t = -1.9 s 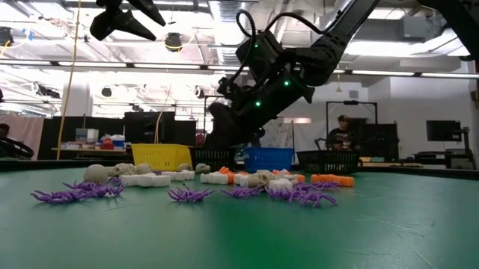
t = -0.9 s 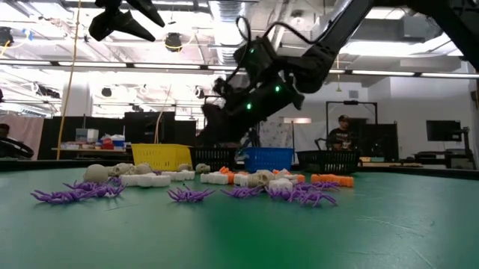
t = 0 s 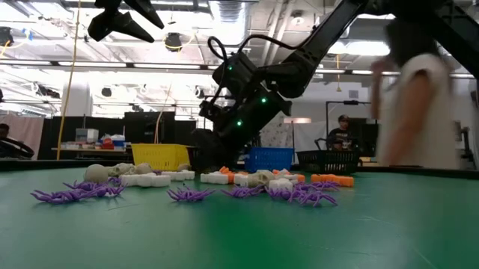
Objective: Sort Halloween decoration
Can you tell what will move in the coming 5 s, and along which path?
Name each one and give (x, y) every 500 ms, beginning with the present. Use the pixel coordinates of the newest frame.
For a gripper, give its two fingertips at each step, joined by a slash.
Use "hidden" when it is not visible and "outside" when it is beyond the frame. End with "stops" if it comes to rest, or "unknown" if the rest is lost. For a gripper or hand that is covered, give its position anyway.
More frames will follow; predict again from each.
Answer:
yellow plastic basket: (162, 158) (162, 158) (162, 158) (162, 158) (162, 158) (159, 158) (151, 158) (144, 158) stops
blue plastic basket: (269, 159) (269, 159) (269, 159) (269, 159) (269, 159) (269, 159) (269, 159) (269, 159) (275, 159) (283, 160) (290, 161)
black plastic basket: (329, 162) (329, 162) (329, 162) (329, 162) (329, 162) (329, 162) (329, 162) (329, 162) (329, 162) (334, 163) (338, 163)
robot's right gripper: (193, 171)/(203, 170) (206, 181)/(212, 180) (206, 155)/(212, 155) (249, 107)/(252, 107) (274, 122)/(276, 124) (244, 144)/(247, 145) (220, 149)/(223, 149) (231, 150)/(233, 150) (248, 152)/(250, 151) (254, 155)/(256, 153) (244, 144)/(246, 143)

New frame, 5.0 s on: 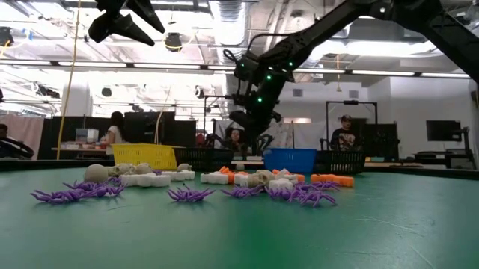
small beige skull: (240, 167) (240, 167) (240, 167) (240, 167) (240, 167) (240, 167) (240, 167) (228, 168) (222, 169) stops
robot's left gripper: (157, 44)/(165, 32) (156, 44)/(165, 33) (204, 53)/(210, 45) (248, 117)/(248, 117) (251, 147)/(251, 147) (246, 156)/(246, 156) (241, 161)/(241, 161) (227, 170)/(227, 170) (239, 162)/(239, 162) (239, 149)/(239, 149) (233, 152)/(233, 152)
robot's right gripper: (244, 144)/(246, 143) (249, 149)/(249, 149) (260, 99)/(260, 100) (298, 27)/(298, 27) (307, 15)/(308, 16) (305, 13)/(305, 13) (305, 13)/(305, 13) (302, 9)/(302, 10) (301, 7)/(301, 7) (300, 3)/(300, 4) outside

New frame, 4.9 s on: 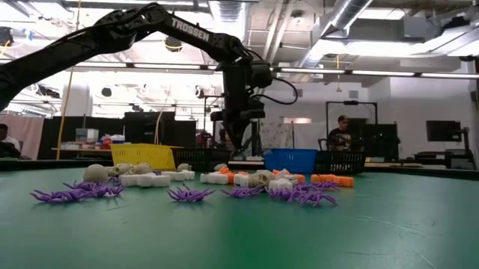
yellow plastic basket: (144, 158) (133, 157) (133, 157) (133, 157) (133, 157) (133, 157) (135, 157) (138, 157) (138, 157) (138, 157) (144, 157)
black plastic basket: (201, 160) (186, 160) (186, 160) (186, 160) (186, 160) (186, 160) (186, 160) (187, 160) stops
robot's left gripper: (237, 150)/(237, 150) (218, 161)/(218, 161) (208, 105)/(208, 105) (146, 115)/(146, 115) (103, 139)/(103, 139) (120, 156)/(120, 156) (132, 153)/(132, 153) (147, 150)/(147, 150) (131, 121)/(131, 121) (111, 142)/(111, 142) (118, 153)/(118, 153)

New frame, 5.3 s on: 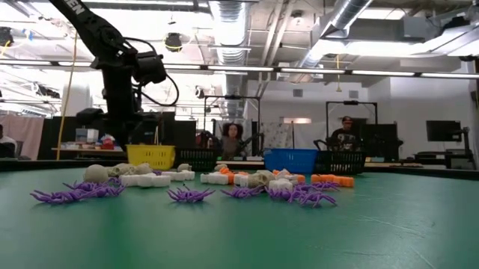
yellow plastic basket: (151, 157) (156, 158) (156, 158) (159, 155) (164, 155) (170, 157) (175, 158) (178, 158) stops
black plastic basket: (195, 160) (201, 160) (201, 160) (204, 160) (209, 160) (215, 160) (220, 160) (222, 160) stops
robot's left gripper: (126, 152)/(126, 152) (132, 146)/(132, 146) (131, 146)/(131, 146) (139, 153)/(139, 153) (139, 146)/(139, 146) (147, 159)/(147, 159) (156, 155)/(156, 155) (161, 153)/(161, 153) (158, 155)/(158, 155) (159, 155)/(159, 155) (161, 144)/(161, 144)
robot's right gripper: outside outside outside outside outside outside outside (337, 94)/(337, 94) (383, 133)/(383, 133) (376, 142)/(376, 141) (338, 140)/(338, 140)

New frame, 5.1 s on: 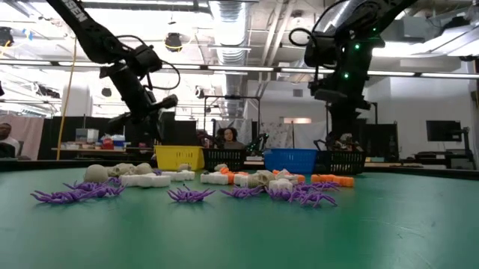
robot's left gripper: (159, 140)/(159, 140) (164, 112)/(164, 112) (170, 86)/(170, 86) (169, 70)/(169, 70) (168, 71)/(168, 71) (168, 74)/(168, 74) (176, 65)/(176, 65) (177, 58)/(177, 58) (172, 44)/(172, 44) stops
robot's right gripper: (334, 140)/(334, 140) (344, 140)/(344, 140) (341, 141)/(341, 141) (354, 158)/(354, 158) (337, 155)/(337, 154) (324, 150)/(325, 150) (264, 105)/(265, 107) (221, 137)/(229, 141) (212, 167)/(223, 165) (221, 176)/(228, 175) (233, 153)/(238, 154)

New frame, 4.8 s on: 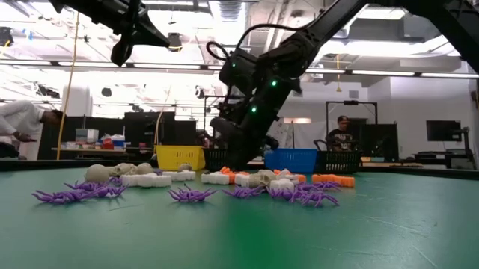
robot's left gripper: (169, 44)/(169, 44) (169, 45)/(169, 45) (168, 48)/(168, 48) (164, 55)/(167, 49) (165, 53)/(169, 45) (167, 50)/(170, 42) stops
robot's right gripper: (226, 171)/(231, 172) (270, 128)/(274, 129) (322, 146)/(327, 146) (286, 119)/(294, 125) (195, 108)/(199, 113) (173, 151)/(180, 154) (179, 157)/(186, 159) (179, 177)/(186, 178) (180, 178)/(187, 180) (201, 133)/(208, 138) (276, 118)/(280, 121)

